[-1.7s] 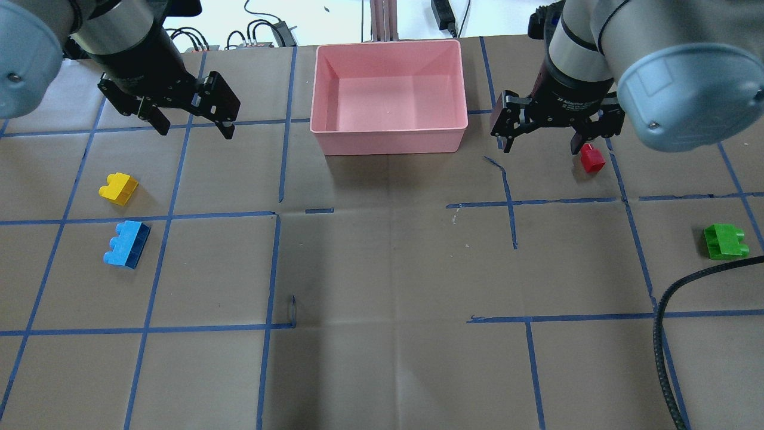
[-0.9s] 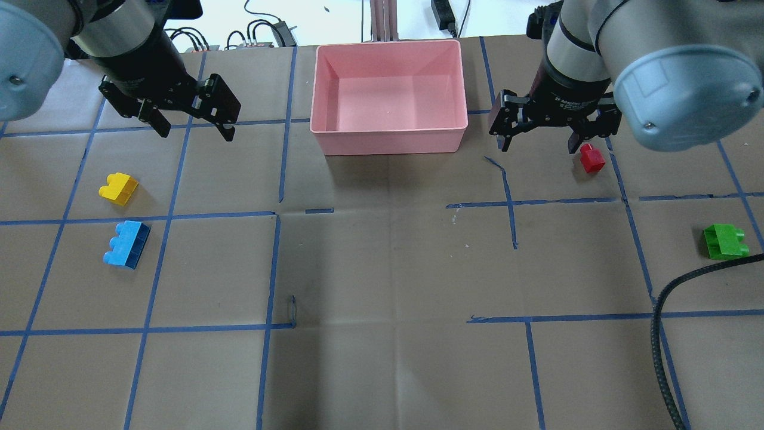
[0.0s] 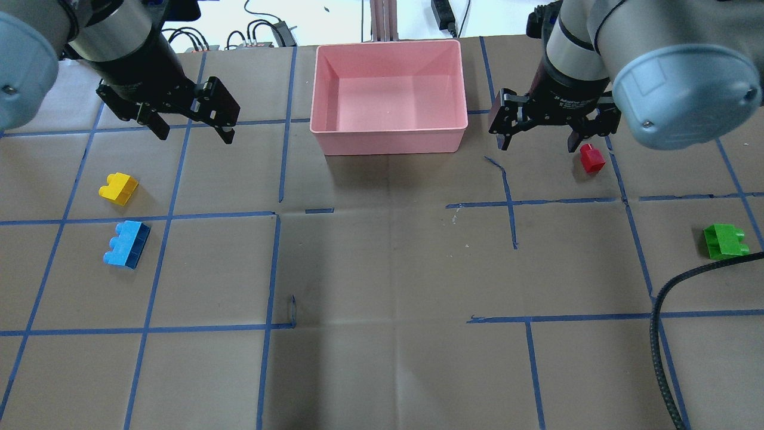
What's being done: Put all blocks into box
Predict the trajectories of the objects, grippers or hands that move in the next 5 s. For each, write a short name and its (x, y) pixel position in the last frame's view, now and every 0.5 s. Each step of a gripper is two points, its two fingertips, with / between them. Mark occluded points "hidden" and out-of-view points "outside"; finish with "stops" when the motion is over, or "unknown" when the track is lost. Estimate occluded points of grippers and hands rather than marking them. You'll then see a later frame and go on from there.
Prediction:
robot's left gripper: (171, 136)/(229, 139) (124, 132)/(181, 136) (8, 158)/(59, 164) outside/(41, 208) (41, 214)/(83, 220) (91, 212)/(126, 218) (104, 209)/(136, 219) (112, 223)/(142, 234) (117, 229)/(148, 240) (119, 232)/(148, 241) (123, 233)/(146, 240)
robot's right gripper: (506, 146)/(566, 149) (506, 147)/(567, 150) (532, 143)/(593, 144) (651, 131)/(714, 125) (705, 160)/outside (708, 199)/(759, 203) (706, 205)/(753, 207) (705, 214)/(750, 216) (707, 227)/(752, 230) (707, 232)/(752, 235) (705, 238)/(749, 240)

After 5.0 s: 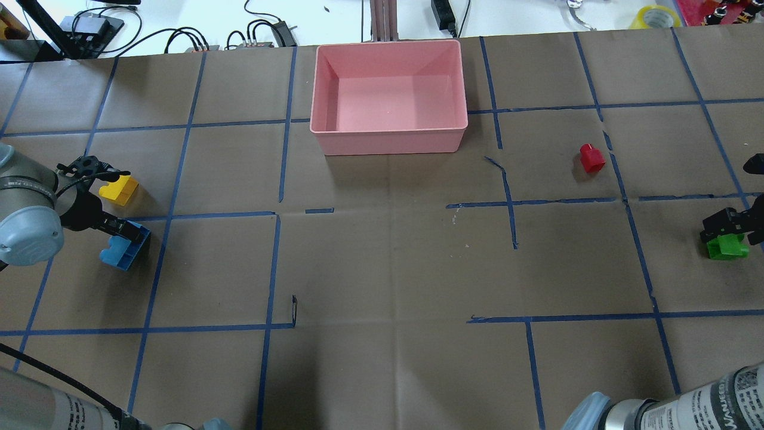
blue block: (125, 246) (108, 229) (99, 196) (134, 125) (238, 82) (299, 84) (353, 88) (347, 112) stops
green block: (726, 242) (726, 242) (725, 242) (731, 237) (749, 208) (719, 155) (684, 105) (608, 94) (541, 66) (426, 71) (381, 73)
robot's left gripper: (124, 233)/(146, 240) (118, 227)/(140, 233) (80, 179)/(104, 186) (124, 113)/(151, 114) (229, 72)/(258, 64) (321, 68)/(348, 56) (338, 82)/(362, 72) (323, 79)/(361, 64) (256, 60)/(299, 49) (147, 77)/(190, 75) (63, 122)/(98, 127)
robot's right gripper: (705, 238)/(749, 241) (706, 239)/(750, 242) (709, 241)/(744, 244) (715, 238)/(746, 240) (744, 211)/outside (737, 150)/outside (669, 107)/(699, 103) (592, 95)/(620, 92) (522, 66)/(552, 67) (410, 64)/(440, 73) (364, 66)/(390, 73)

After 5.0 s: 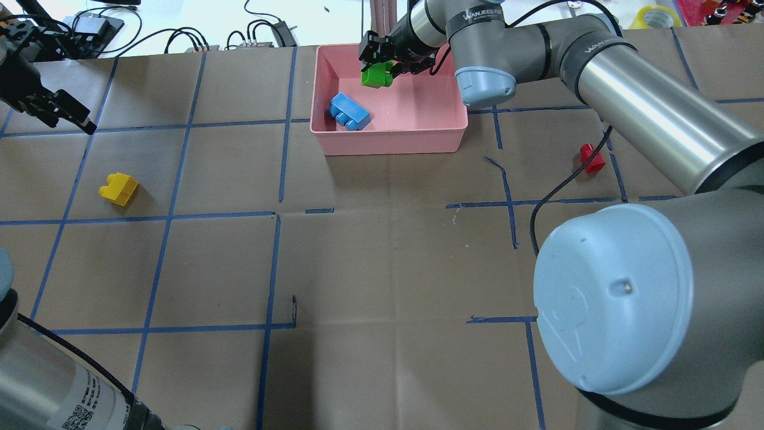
green block: (377, 73) (380, 109) (417, 107) stops
yellow block: (118, 189) (118, 189) (118, 189) (118, 189) (118, 189) (115, 184) (106, 155) (94, 121) (194, 80) (307, 70) (358, 86)
robot's left gripper: (63, 125)/(98, 131) (81, 151)/(111, 161) (99, 167)/(129, 180) (105, 181)/(134, 193) (109, 188)/(137, 199) (113, 188)/(132, 195) (90, 163)/(111, 171) (85, 116)/(110, 120) (187, 79)/(216, 74) (306, 77)/(333, 67) (346, 85)/(371, 76)
robot's right gripper: (364, 67)/(389, 74) (361, 62)/(393, 69) (379, 52)/(418, 58) (482, 41)/(529, 35) (572, 65)/(621, 53) (592, 95)/(637, 83) (592, 137)/(633, 128) (585, 163)/(624, 156) (580, 164)/(619, 158) (578, 164)/(612, 158) (586, 165)/(600, 162)

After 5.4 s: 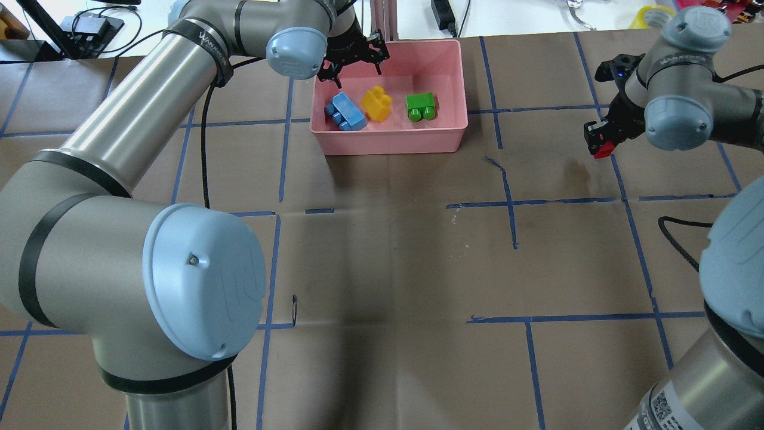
yellow block: (376, 103) (394, 103) stops
red block: (602, 146) (622, 110) (610, 57) (518, 40) (430, 41) (376, 95) (365, 105) stops
robot's left gripper: (344, 83)/(372, 73) (285, 59)/(328, 51) (210, 68)/(260, 67) (182, 118)/(236, 123) (175, 124)/(229, 133) (174, 121)/(228, 131) (173, 120)/(228, 129) (174, 123)/(229, 131) (175, 126)/(230, 133) (163, 125)/(219, 130) (159, 132)/(217, 130)
robot's right gripper: (592, 152)/(606, 150) (610, 116)/(626, 113) (601, 62)/(618, 59) (473, 41)/(489, 44) (386, 43)/(401, 47) (360, 44)/(389, 51) (369, 40)/(411, 50) (418, 46)/(465, 50) (462, 66)/(520, 63) (487, 137)/(548, 129) (501, 156)/(562, 146)

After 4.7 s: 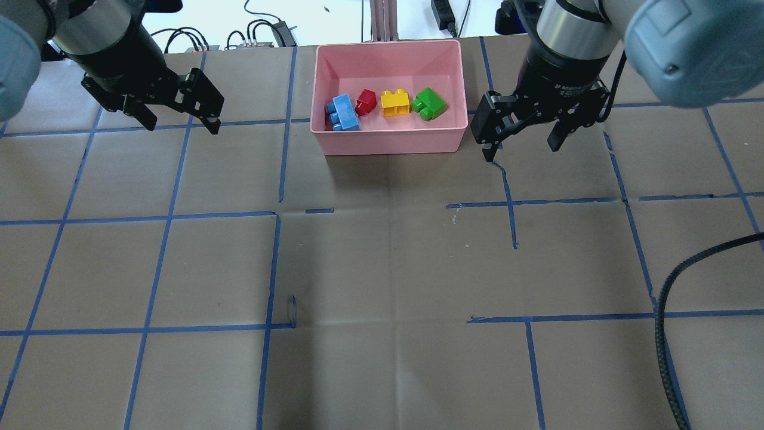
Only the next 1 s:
robot's right gripper: (489, 154)/(549, 145) (509, 150)/(572, 140) (511, 147)/(577, 149)

